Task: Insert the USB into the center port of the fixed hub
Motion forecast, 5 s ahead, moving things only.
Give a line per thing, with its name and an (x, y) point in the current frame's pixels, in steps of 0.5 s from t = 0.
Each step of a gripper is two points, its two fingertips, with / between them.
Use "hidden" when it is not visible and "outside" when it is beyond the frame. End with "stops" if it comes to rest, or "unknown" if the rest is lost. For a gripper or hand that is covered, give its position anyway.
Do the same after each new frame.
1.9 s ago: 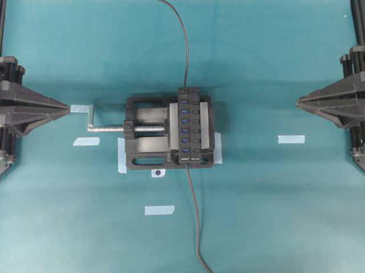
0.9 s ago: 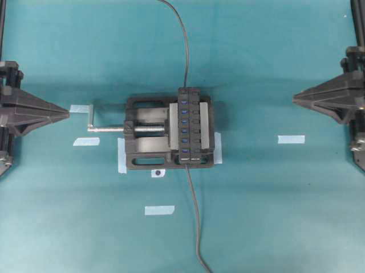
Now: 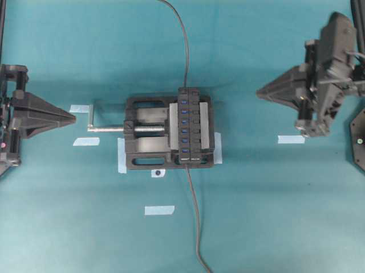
robot's right gripper: (260, 93)/(260, 93) (236, 90)/(236, 90) (217, 88)/(217, 88) (203, 91)/(203, 91) (194, 89)/(194, 89) (190, 89)/(191, 84) (184, 102)/(186, 71) (181, 98)/(185, 69) (182, 96)/(185, 73) (182, 91)/(182, 85) (182, 90)/(182, 87)

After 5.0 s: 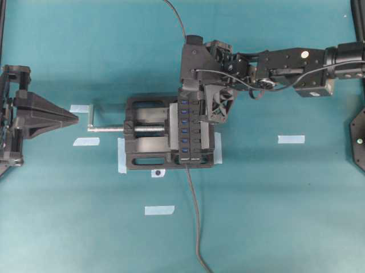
black USB plug with cable: (184, 90) (186, 88) (186, 91) (186, 95) (184, 102) (185, 110) (185, 116) stops
robot's right gripper: (182, 90)/(183, 87) (184, 86)/(185, 82) (185, 87)/(185, 83) (184, 93)/(184, 89) (183, 100)/(183, 96) (182, 111)/(182, 107) (182, 115)/(182, 111) (181, 117)/(181, 113) (181, 117)/(182, 113) (183, 118)/(183, 114) (187, 118)/(187, 114)

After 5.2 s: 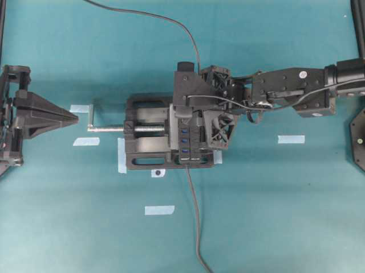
robot's right gripper: (187, 117)/(187, 114) (185, 118)/(185, 114) (185, 119)/(185, 115) (186, 120)/(186, 116) (187, 121)/(188, 117) (187, 121)/(187, 116) (187, 131)/(188, 103) (187, 132)/(189, 103) (185, 129)/(187, 99) (193, 126)/(194, 96) (207, 124)/(209, 93)

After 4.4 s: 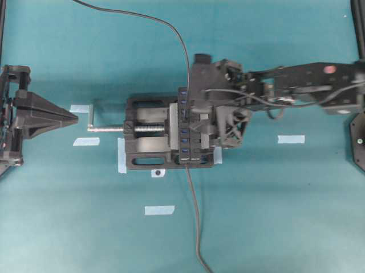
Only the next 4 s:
robot's right gripper: (191, 127)/(192, 98) (203, 123)/(204, 92) (216, 124)/(217, 92) (218, 131)/(218, 99) (220, 133)/(220, 100) (223, 136)/(223, 105) stops

